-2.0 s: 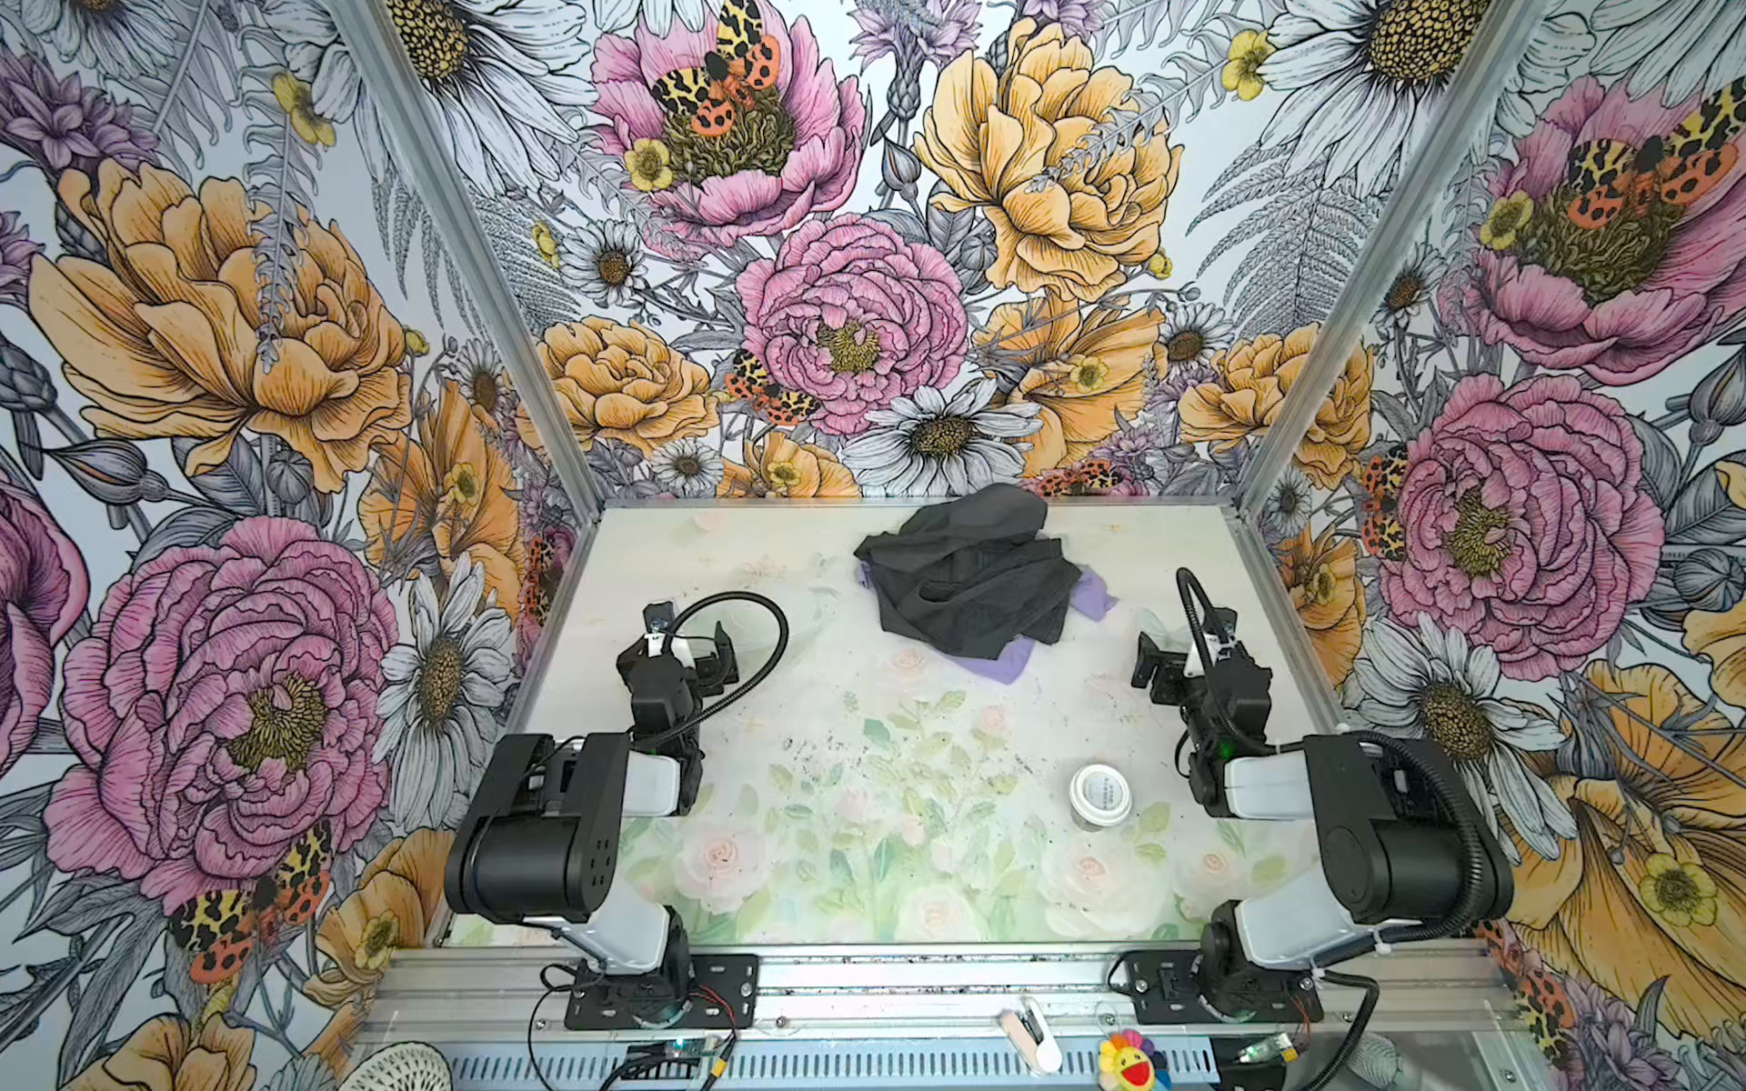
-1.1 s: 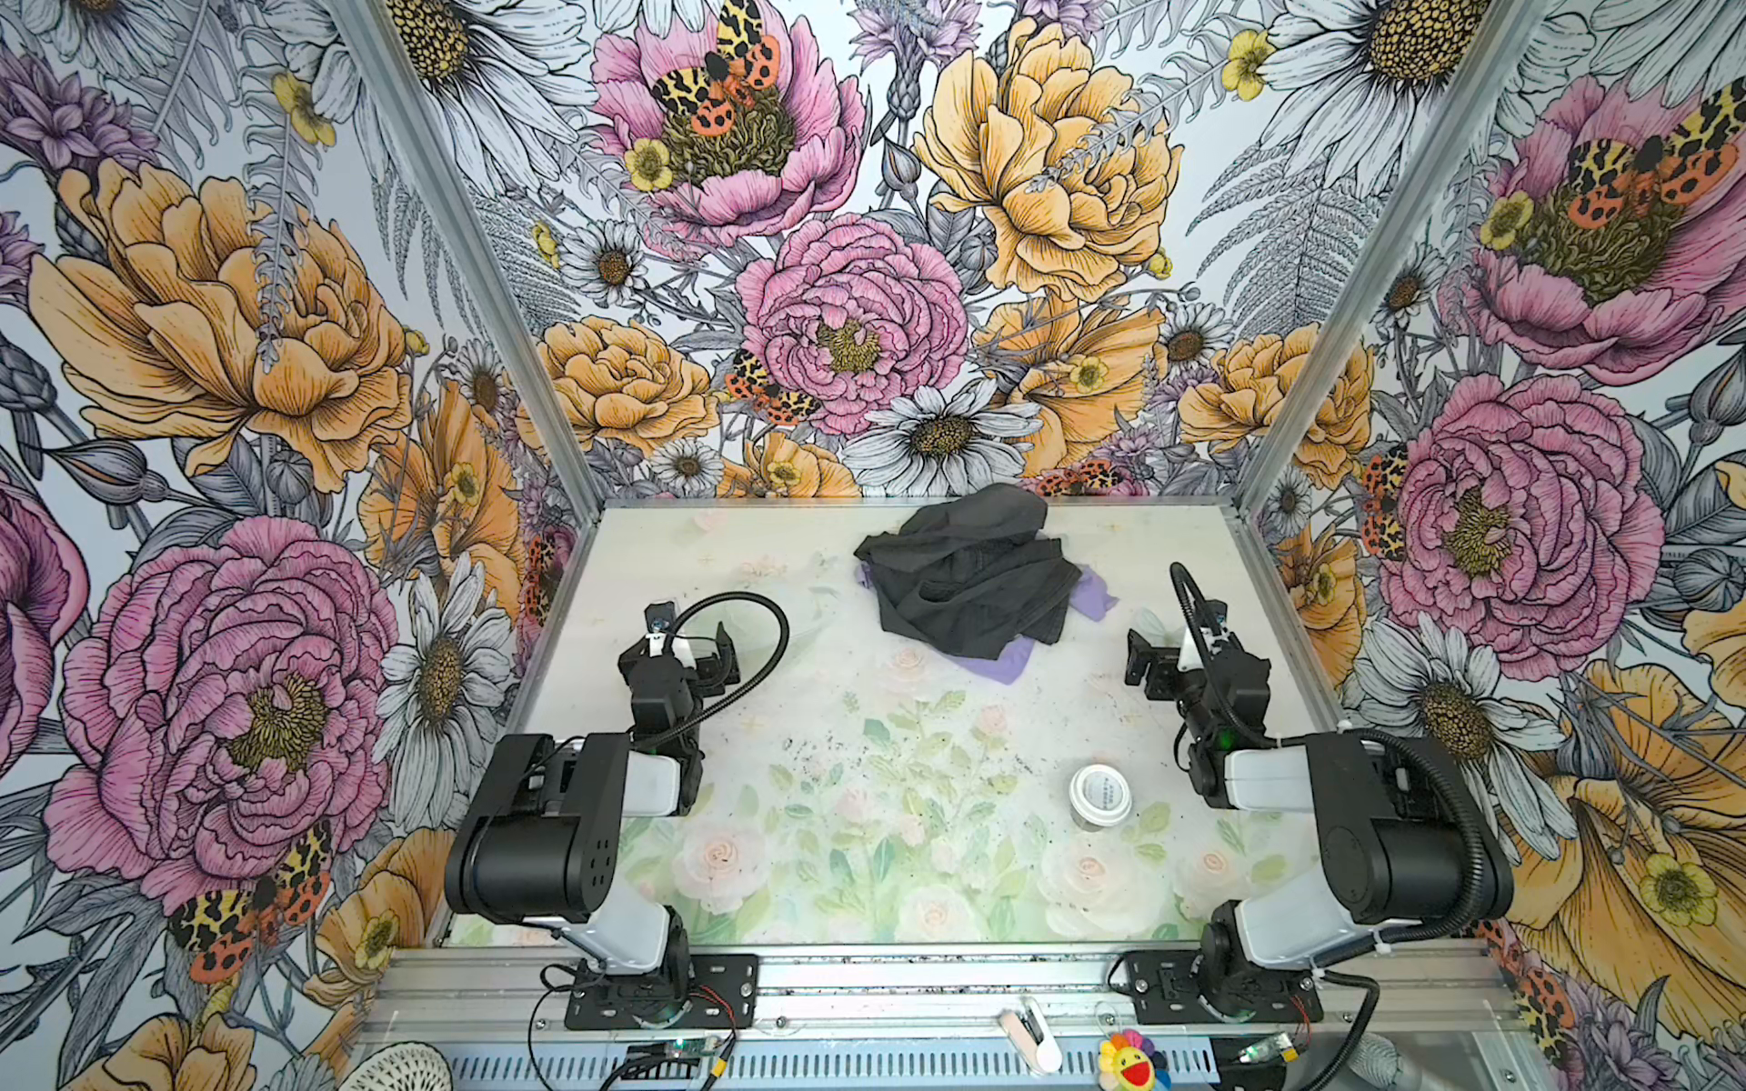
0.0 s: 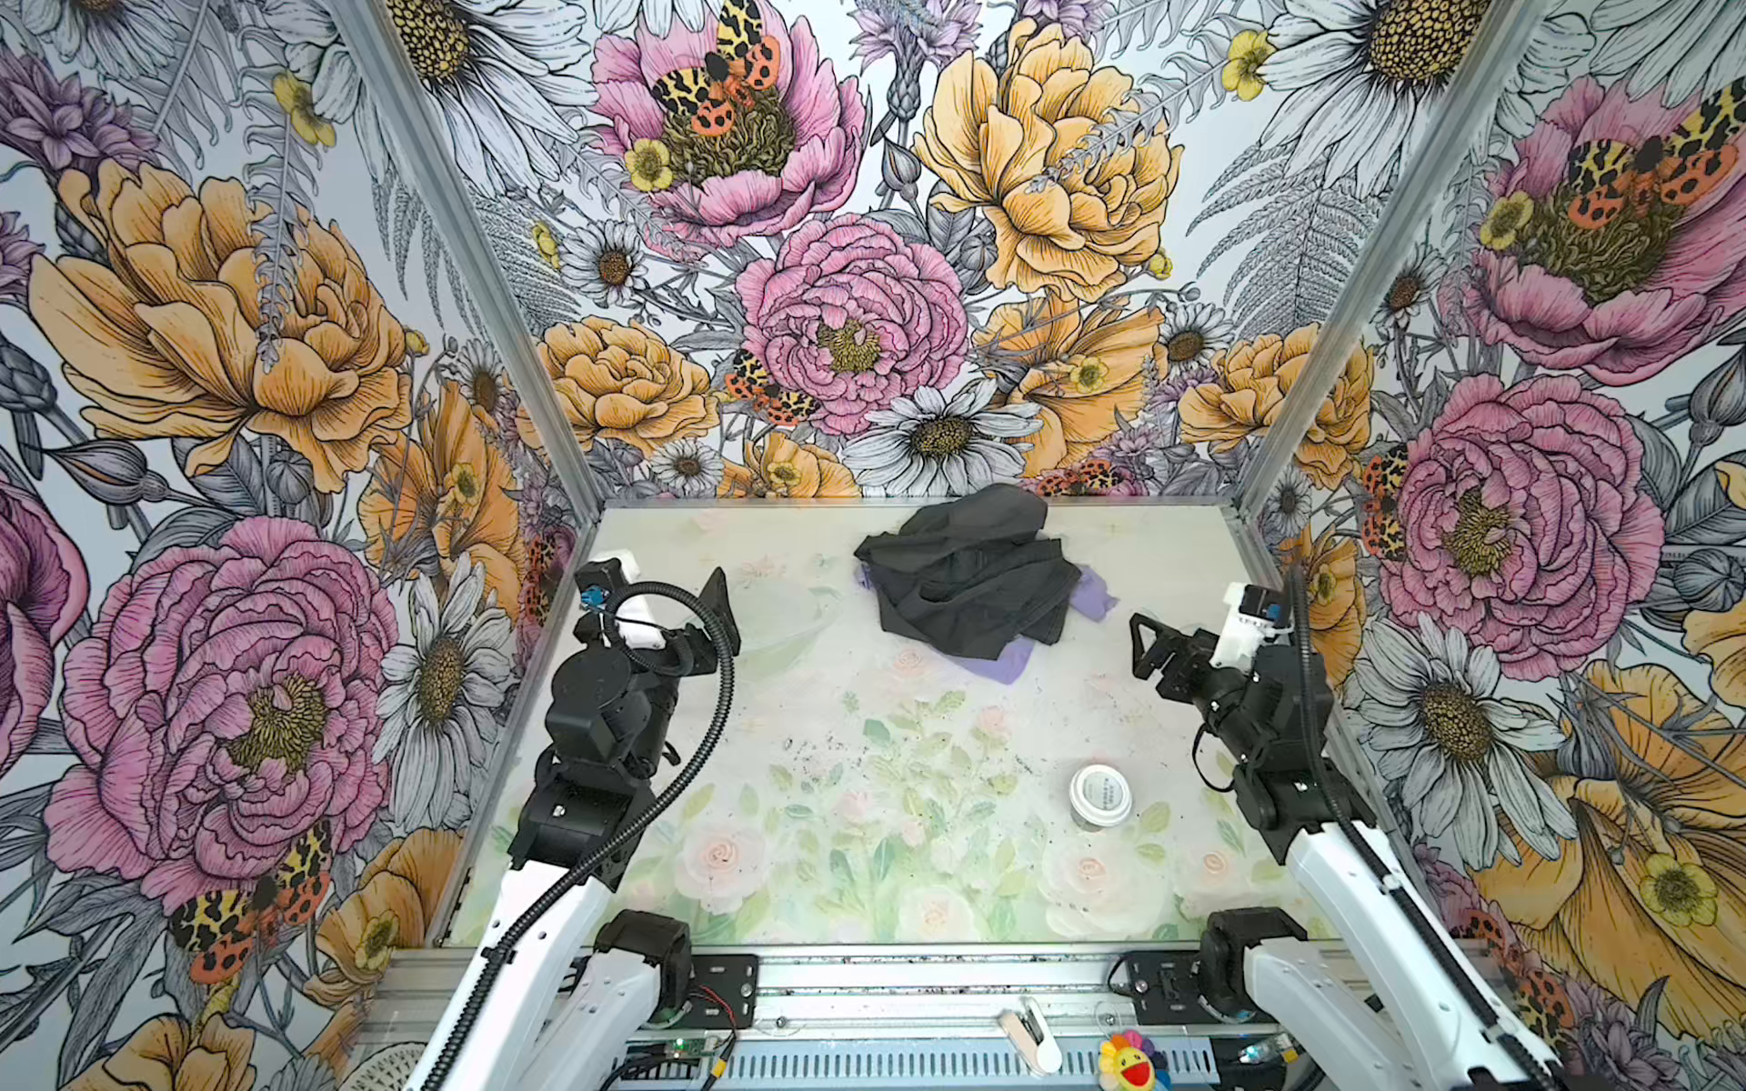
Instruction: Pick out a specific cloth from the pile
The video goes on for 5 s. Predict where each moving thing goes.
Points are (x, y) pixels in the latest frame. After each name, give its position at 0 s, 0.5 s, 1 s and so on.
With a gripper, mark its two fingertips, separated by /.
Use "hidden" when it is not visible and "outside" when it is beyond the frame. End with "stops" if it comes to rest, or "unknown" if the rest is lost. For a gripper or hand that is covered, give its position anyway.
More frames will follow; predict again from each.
left gripper: (606, 576)/(720, 565) (625, 616)/(750, 622) (619, 638)/(747, 641) stops
right gripper: (1132, 616)/(1225, 600) (1015, 644)/(1069, 600) (1018, 646)/(1064, 608) (1012, 660)/(1048, 630) (1009, 655)/(1042, 627) (1015, 652)/(1042, 627) (1009, 649)/(1037, 627) (1009, 649)/(1028, 634) (1008, 648)/(1018, 640) (1014, 636)/(1021, 631) (1021, 598)/(1026, 593)

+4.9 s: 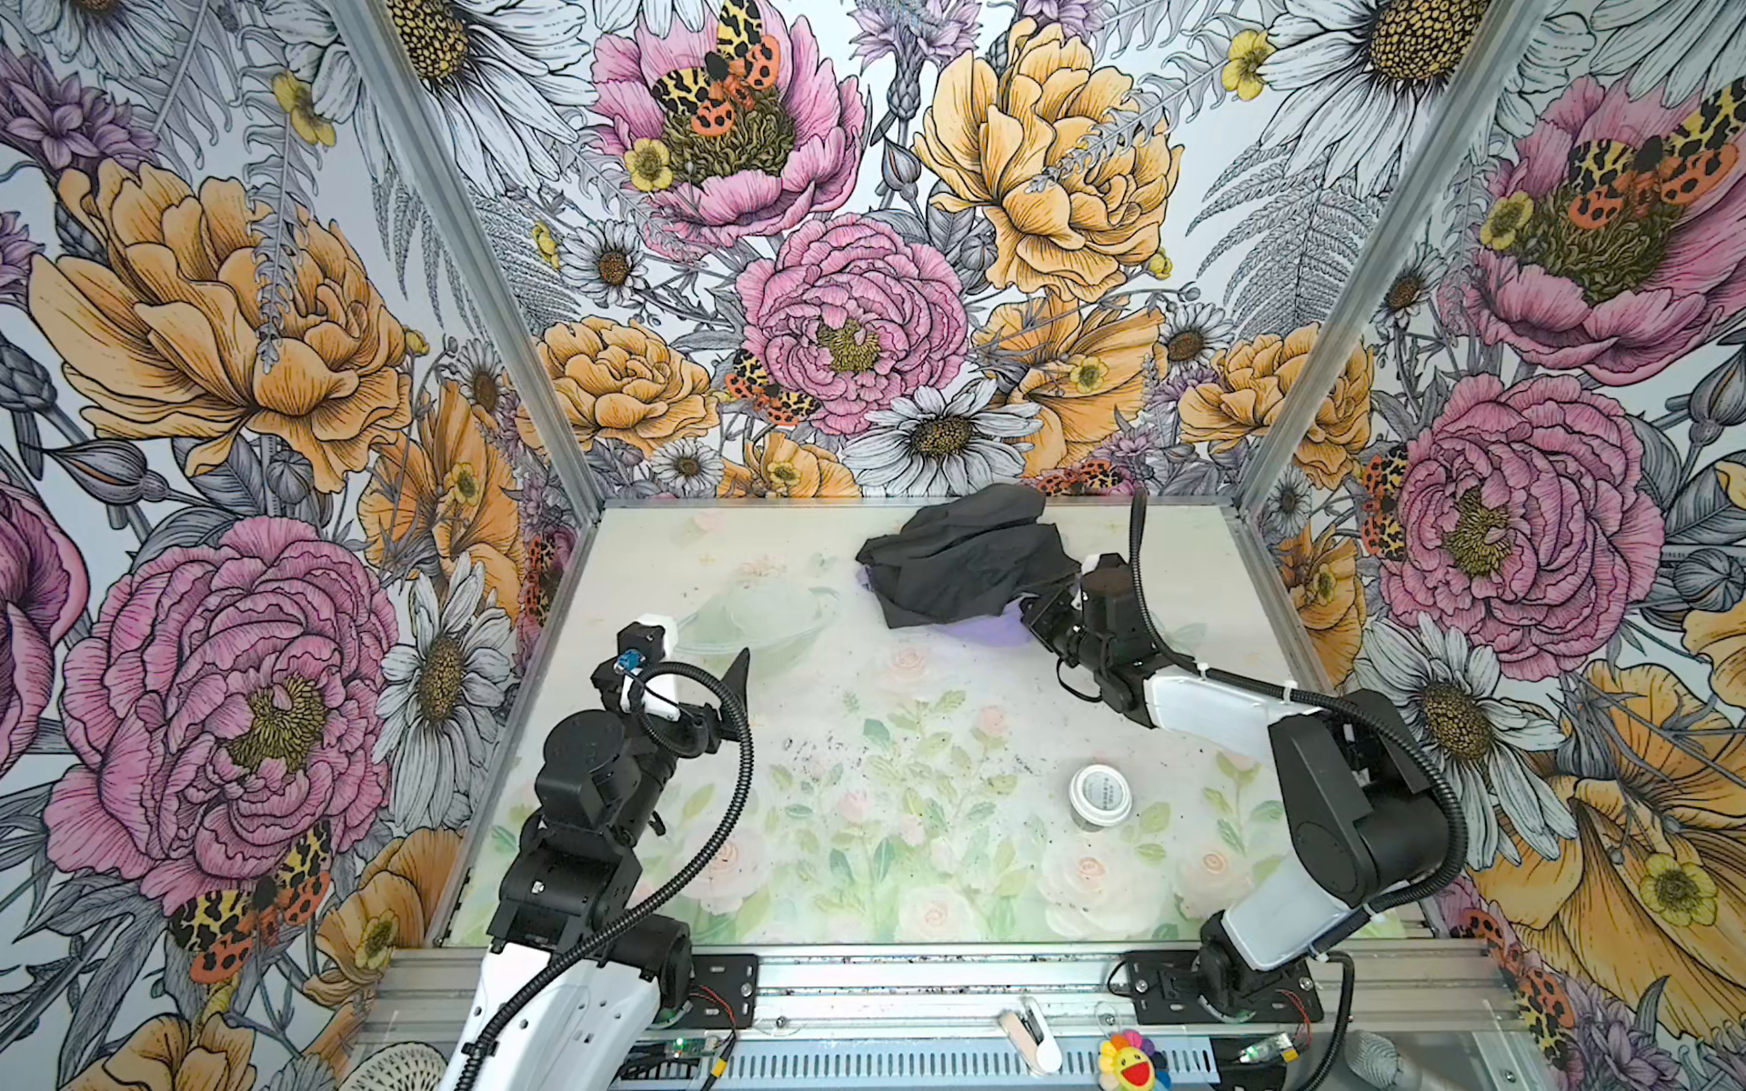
purple cloth: (988, 586) (990, 578) (995, 573) (1005, 570) (1009, 565) (1012, 560) (1019, 545) (1030, 519) (1010, 487) (939, 494) (868, 502)
right gripper: (1020, 603)/(1026, 597) (1023, 570)/(1029, 565) (1028, 536)/(1033, 531) (1031, 494)/(1036, 489) (1036, 460)/(1041, 454) (1041, 441)/(1047, 436) (1054, 413)/(1059, 408) (1068, 360)/(1073, 354) (1030, 330)/(1038, 324) (945, 328)/(951, 323) (858, 329)/(865, 323)

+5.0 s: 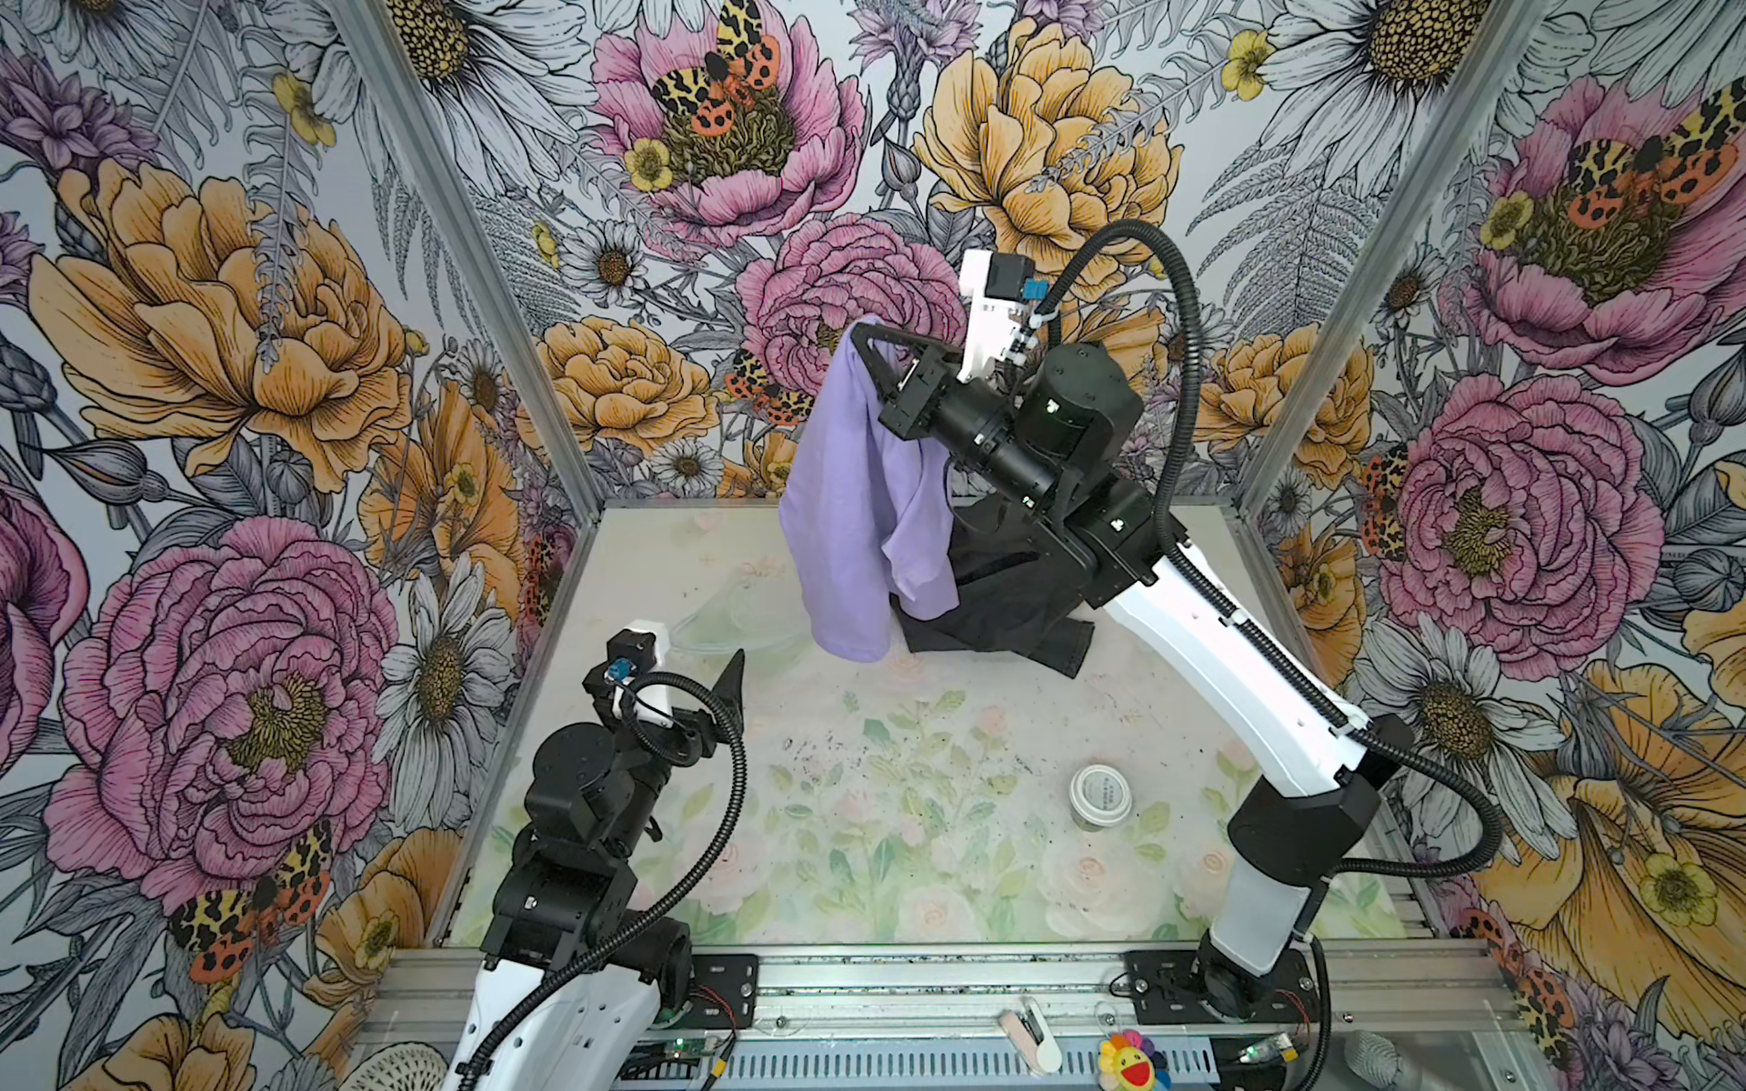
purple cloth: (862, 505) (794, 540) (738, 574) (727, 620) (722, 655) (723, 666) stops
left gripper: (614, 644)/(742, 649) (601, 649)/(733, 650) (590, 656)/(723, 651) (586, 657)/(718, 652) (585, 657)/(716, 650) (584, 657)/(715, 649) (583, 657)/(713, 649) (581, 657)/(712, 649) (581, 657)/(712, 649) (576, 660)/(707, 647) (573, 642)/(702, 624)
right gripper: (851, 330)/(859, 325) (766, 376)/(774, 371) (698, 430)/(704, 425) (681, 510)/(687, 505) (716, 602)/(721, 595) (758, 659)/(763, 645) (753, 669)/(761, 638) (749, 679)/(759, 632) (710, 632)/(756, 593) (712, 599)/(771, 569) (862, 562)/(937, 537)

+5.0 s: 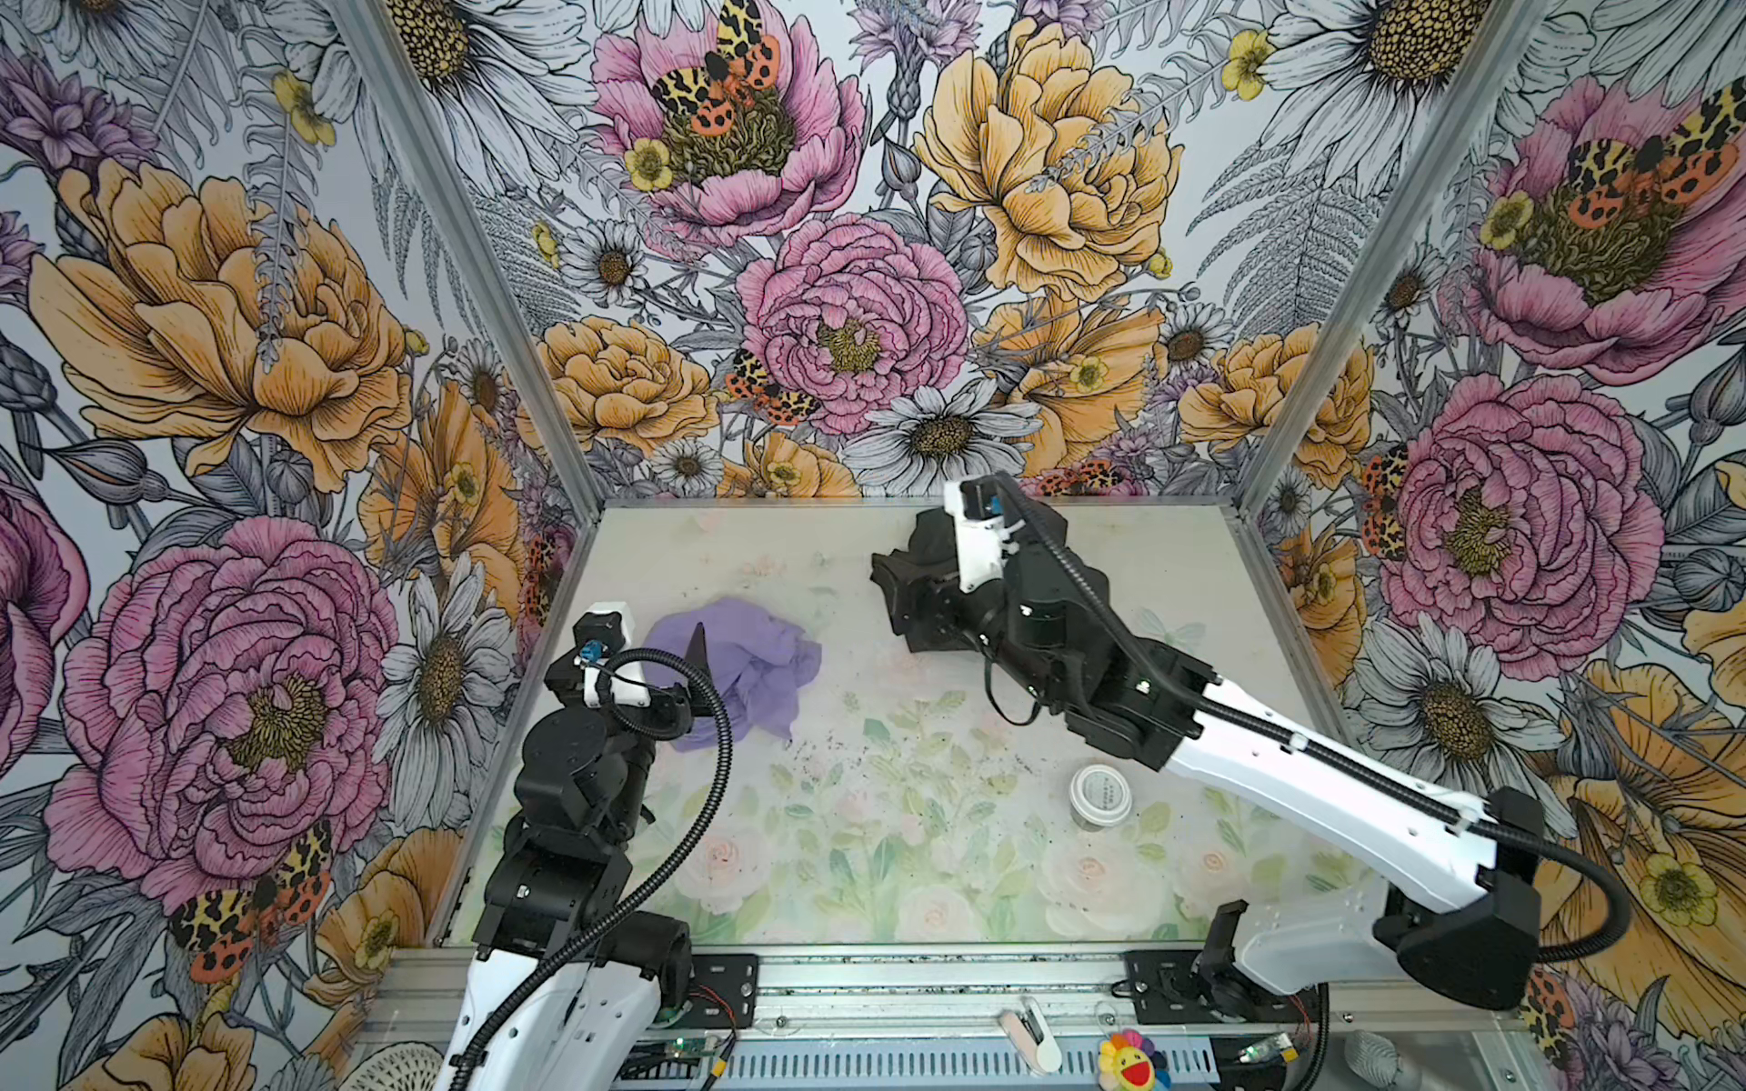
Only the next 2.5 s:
left gripper: (573, 641)/(701, 622) (583, 657)/(691, 628) (604, 664)/(697, 638) (624, 658)/(708, 639) (637, 645)/(714, 631) (641, 630)/(715, 619)
right gripper: (873, 559)/(949, 535) (1075, 600)/(1165, 599) (1168, 638)/(1254, 644) (1166, 644)/(1242, 650) (1151, 632)/(1220, 637) (1140, 644)/(1206, 644)

